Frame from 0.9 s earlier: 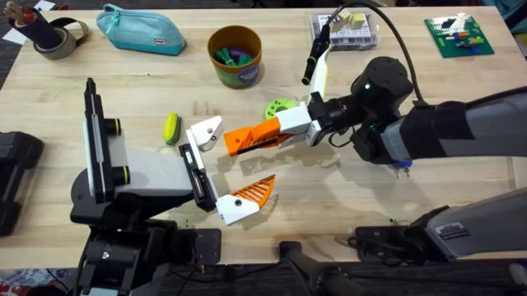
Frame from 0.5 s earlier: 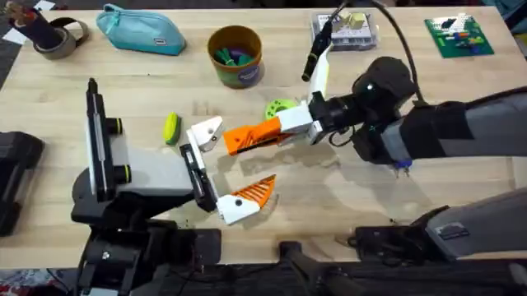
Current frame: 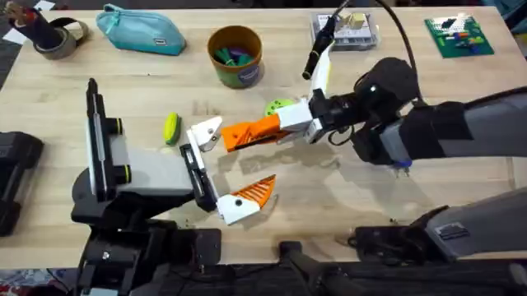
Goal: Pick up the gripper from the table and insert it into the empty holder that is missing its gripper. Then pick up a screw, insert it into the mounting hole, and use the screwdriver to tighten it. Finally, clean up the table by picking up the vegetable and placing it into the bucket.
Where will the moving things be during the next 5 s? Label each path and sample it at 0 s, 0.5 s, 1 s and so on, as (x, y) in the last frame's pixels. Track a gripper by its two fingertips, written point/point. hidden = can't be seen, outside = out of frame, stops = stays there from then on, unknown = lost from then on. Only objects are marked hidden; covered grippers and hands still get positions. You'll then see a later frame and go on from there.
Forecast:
orange gripper finger: (245, 136) (239, 142) (236, 141) (233, 139) (225, 136) (224, 135) stops
robot's right gripper: (253, 135)/(253, 135) (247, 141)/(247, 141) (247, 139)/(247, 139) (240, 138)/(240, 138) (230, 135)/(230, 135) (227, 132)/(227, 132) (226, 130)/(226, 130) (224, 128)/(224, 128) stops

